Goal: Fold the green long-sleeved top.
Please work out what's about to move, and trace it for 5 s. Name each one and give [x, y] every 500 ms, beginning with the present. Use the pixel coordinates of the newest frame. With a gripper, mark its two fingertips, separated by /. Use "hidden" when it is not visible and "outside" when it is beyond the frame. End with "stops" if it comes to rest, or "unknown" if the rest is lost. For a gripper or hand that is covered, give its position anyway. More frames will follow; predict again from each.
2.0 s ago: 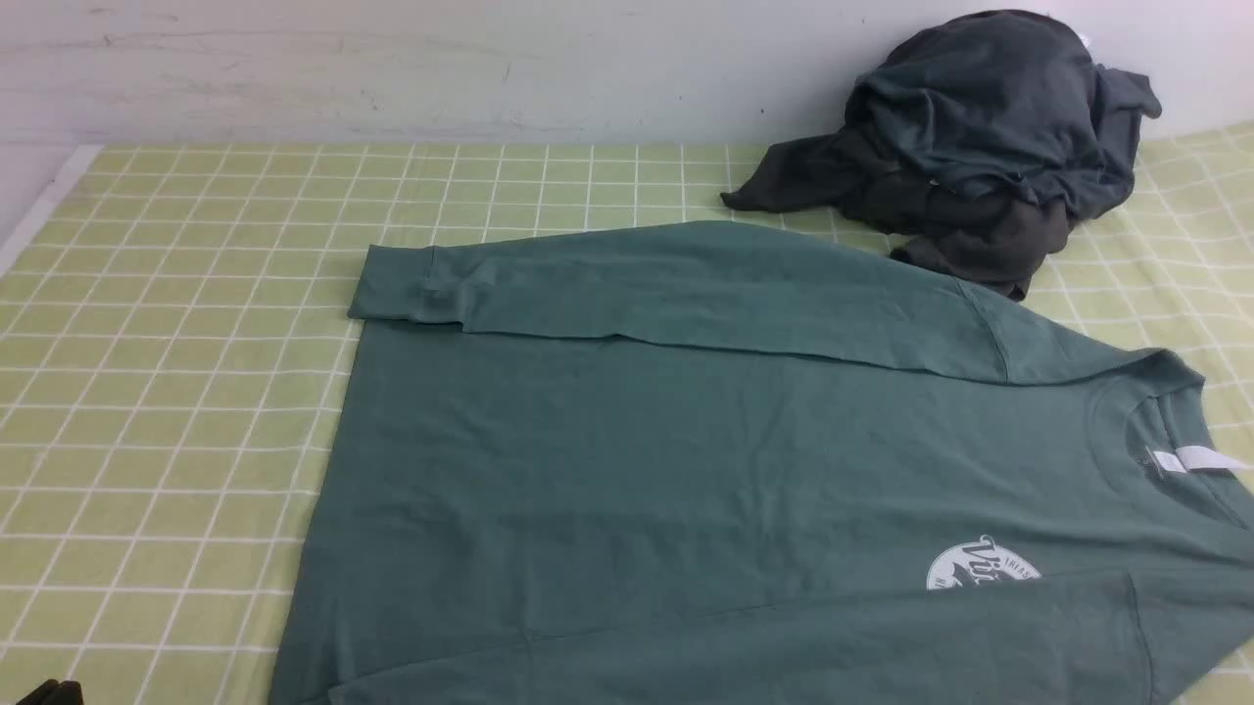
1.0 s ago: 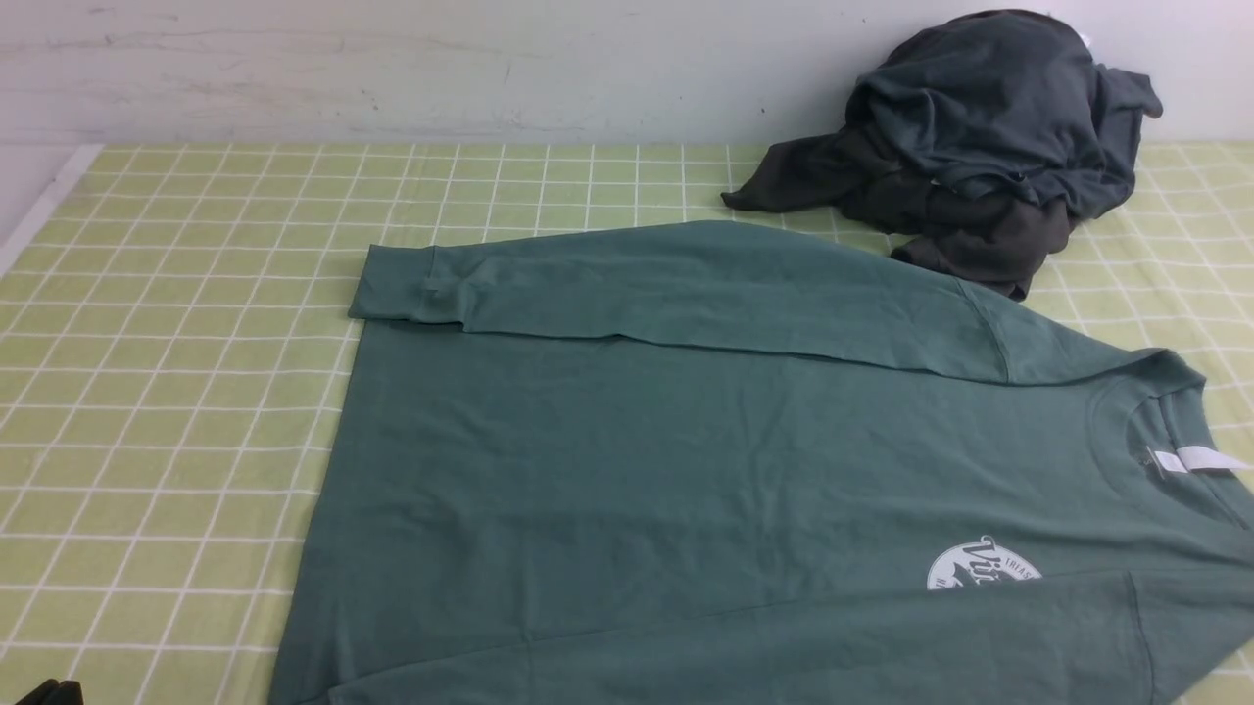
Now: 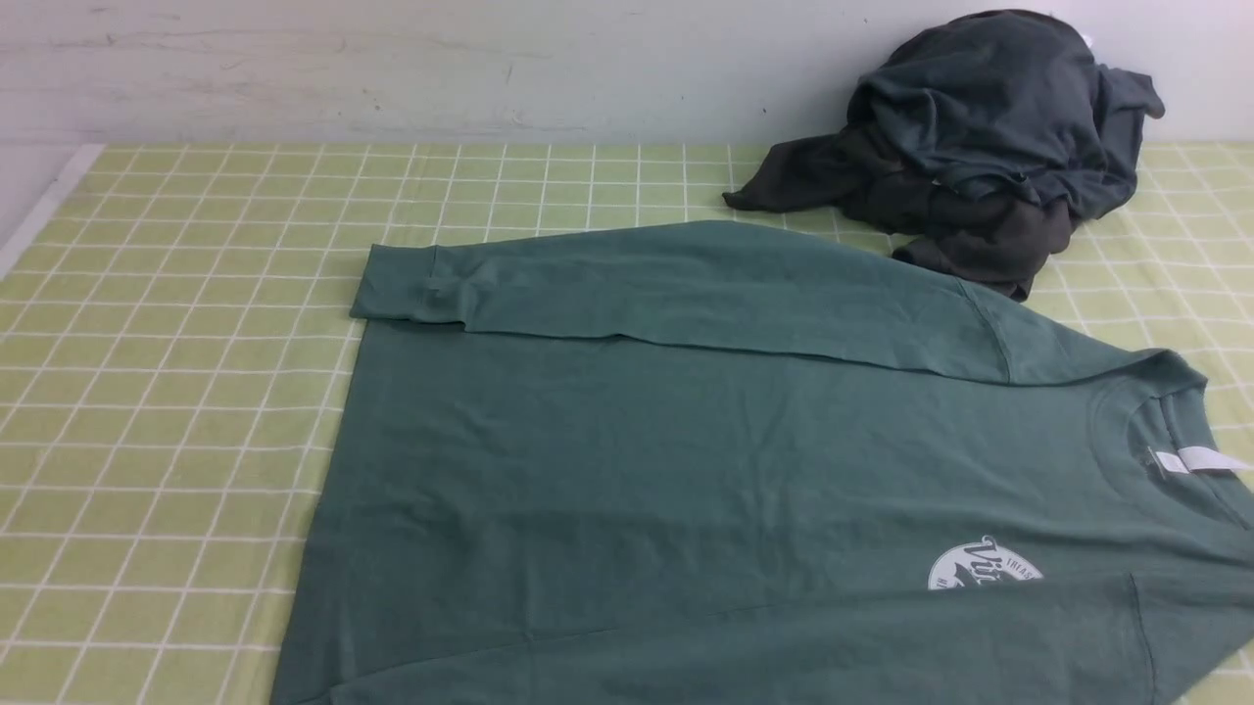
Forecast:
robot's left gripper: outside [246, 601]/[247, 601] outside/[294, 703] outside [286, 470]/[287, 470] [346, 315]/[352, 315] [346, 291]/[391, 292] [365, 313]/[372, 313] [329, 270]/[330, 270] [288, 525]/[293, 525] outside
robot's right gripper: outside outside [1031, 648]/[1031, 648] [999, 646]/[999, 646] [998, 645]/[998, 645] [992, 625]/[992, 625] [993, 626]/[993, 626] [993, 626]/[993, 626] [993, 630]/[993, 630] [993, 637]/[993, 637] [983, 662]/[983, 662]

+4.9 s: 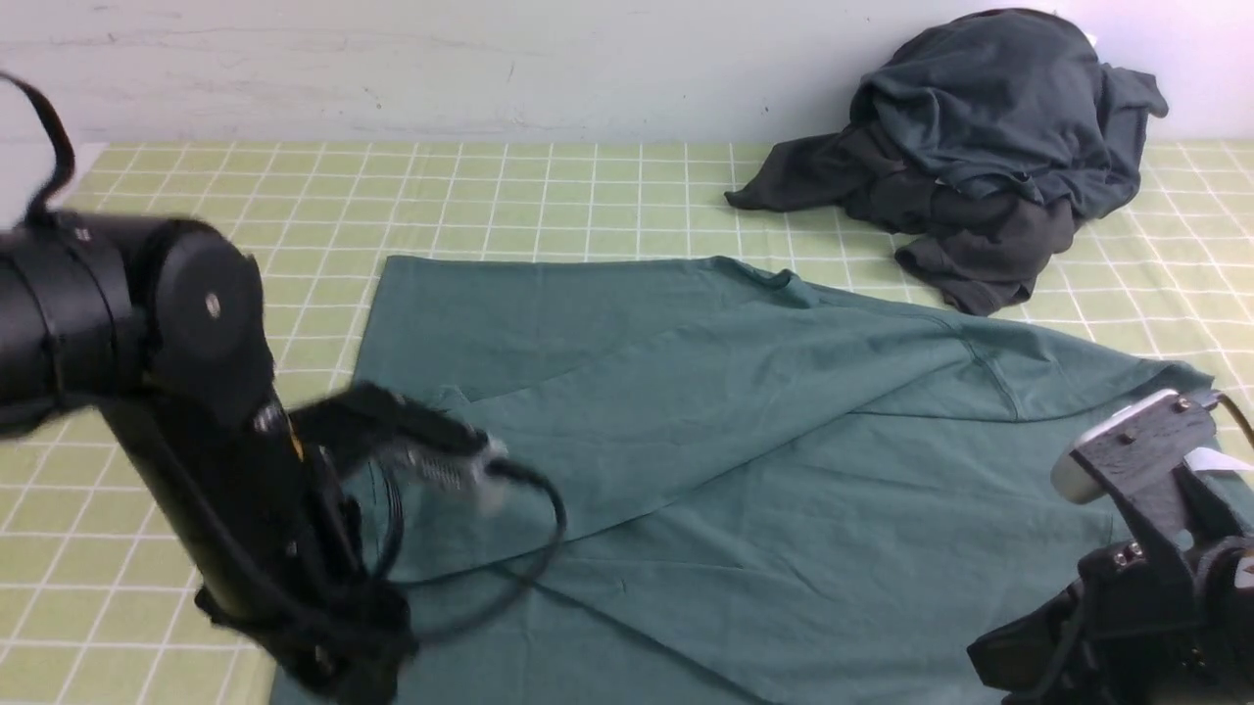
robot's left gripper: [309, 635]/[365, 669] outside outside outside outside outside outside outside outside outside [289, 695]/[289, 695]
robot's right gripper: [990, 661]/[990, 661] [954, 675]/[954, 675] [952, 680]/[952, 680] outside outside outside outside [1073, 703]/[1073, 703] [1076, 694]/[1076, 694] [1080, 634]/[1081, 632] [1139, 660]/[1134, 607]

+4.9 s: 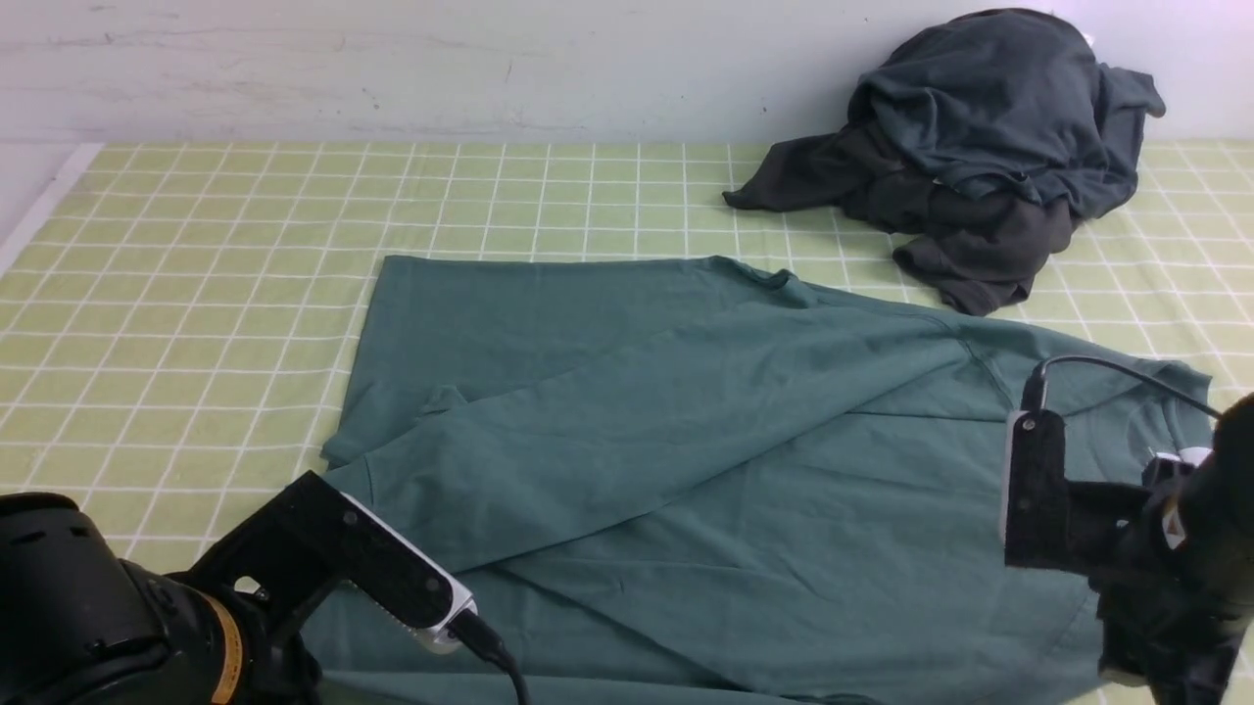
green long-sleeved top: [741, 503] [741, 503] [734, 497] [717, 465] [700, 448] [691, 445] [690, 445] [710, 387] [718, 353] [719, 344] [731, 347]
robot's left gripper: [286, 691]/[287, 691] [293, 701]/[293, 701] outside [265, 615]/[265, 616] [315, 333]/[317, 333] [350, 570]/[376, 591] [335, 633]/[341, 638] [318, 242]/[320, 243] [361, 195]/[362, 195] [352, 209]/[356, 210] [278, 136]/[338, 149]
robot's right gripper: [1118, 673]/[1119, 623] [1145, 671]/[1132, 626] [1123, 649]/[1122, 644] [1178, 551]/[1178, 549] [1046, 307]/[1047, 305] [1057, 394]/[1058, 393] [1044, 391]/[1044, 390] [1047, 351]/[1048, 350] [1001, 297]/[1001, 297] [971, 256]/[973, 254] [984, 223]/[1012, 211]

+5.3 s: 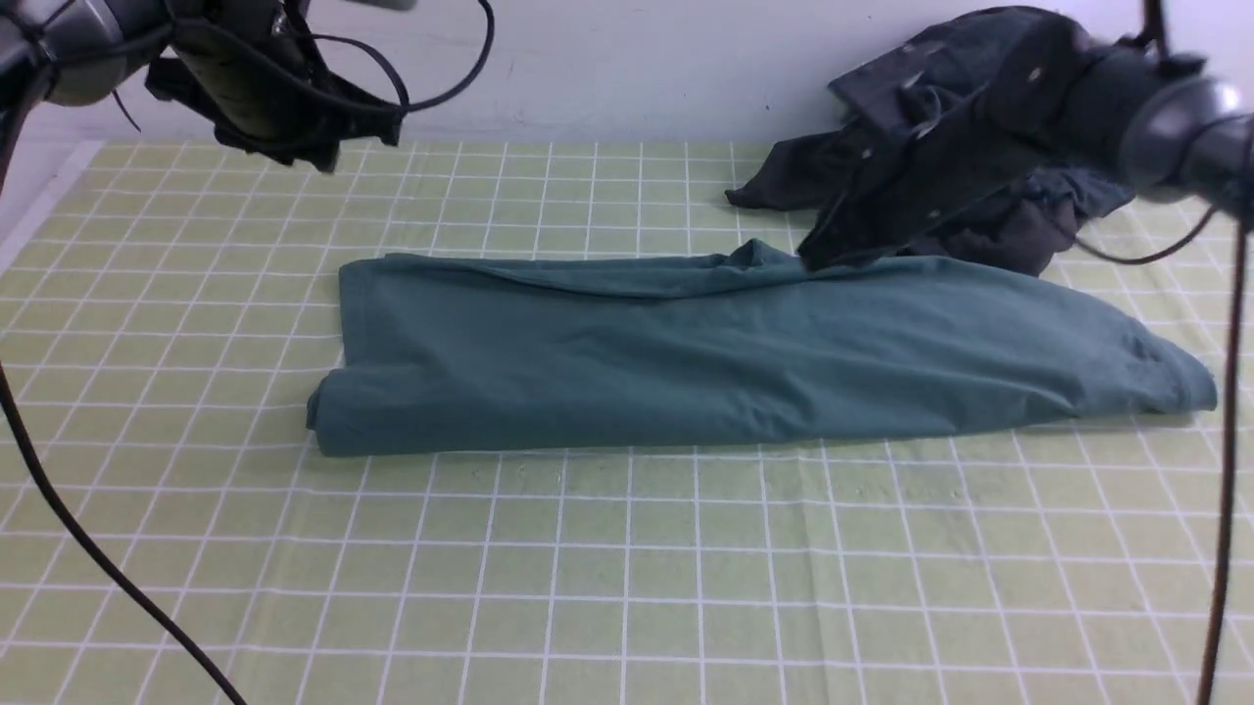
green long-sleeved top: [739, 351] [739, 344] [738, 343] [738, 344] [737, 344] [756, 336] [767, 333] [745, 343] [723, 354] stops
robot's left gripper: [297, 147]/[329, 154] [409, 355]/[409, 355] [401, 414]/[401, 414] [263, 274]/[263, 274] [69, 480]/[69, 480] [96, 529]/[96, 529] [108, 527]/[108, 527] [111, 522]/[111, 522] [114, 453]/[114, 453] [11, 495]/[11, 495] [40, 546]/[40, 546]
robot's right gripper: [815, 259]/[816, 258] [774, 185]/[785, 180] [1048, 328]/[1064, 324] [1190, 373]/[1240, 379] [1150, 405]/[1179, 412] outside [635, 254]/[640, 252] [552, 300]/[594, 281] [530, 333]/[530, 333] outside [1155, 176]/[1156, 176]

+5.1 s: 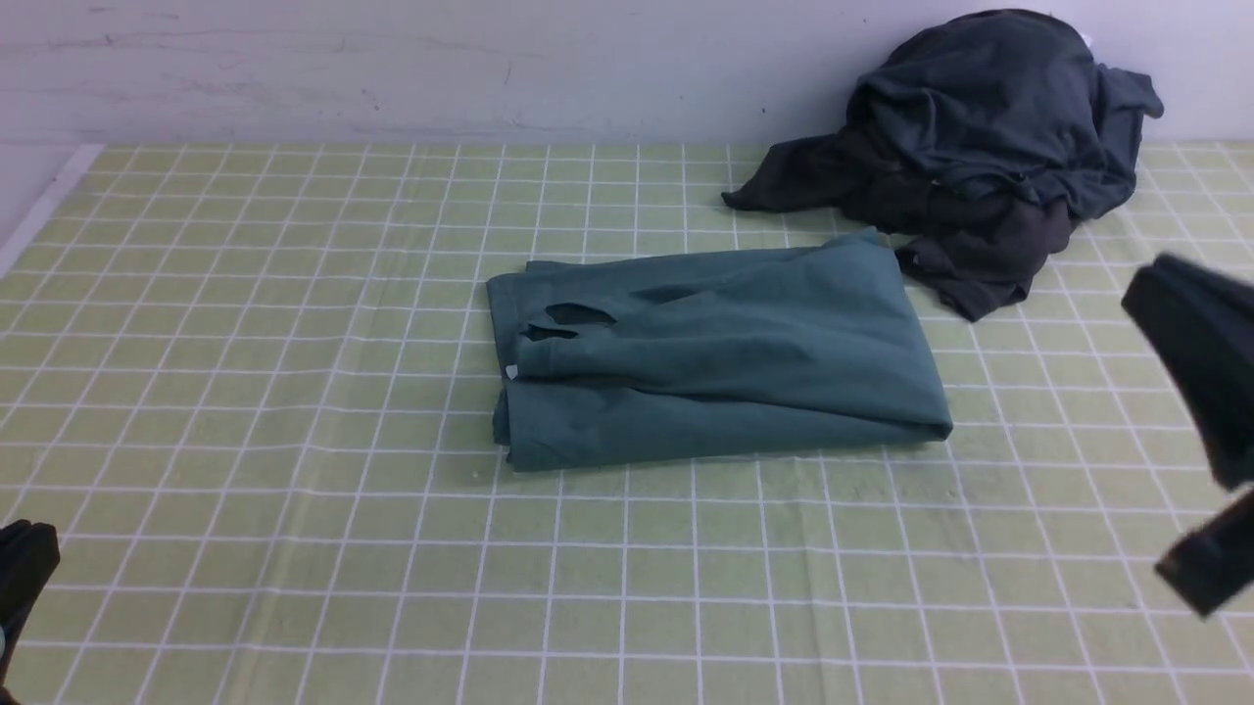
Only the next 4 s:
robot's left gripper: [40, 546]/[40, 546] [39, 546]/[39, 546] [39, 545]/[39, 545] [39, 545]/[39, 545] [39, 545]/[39, 545] [44, 636]/[44, 636] outside stops
robot's right gripper: [1149, 289]/[1149, 288] [1099, 627]/[1099, 627] outside outside stops

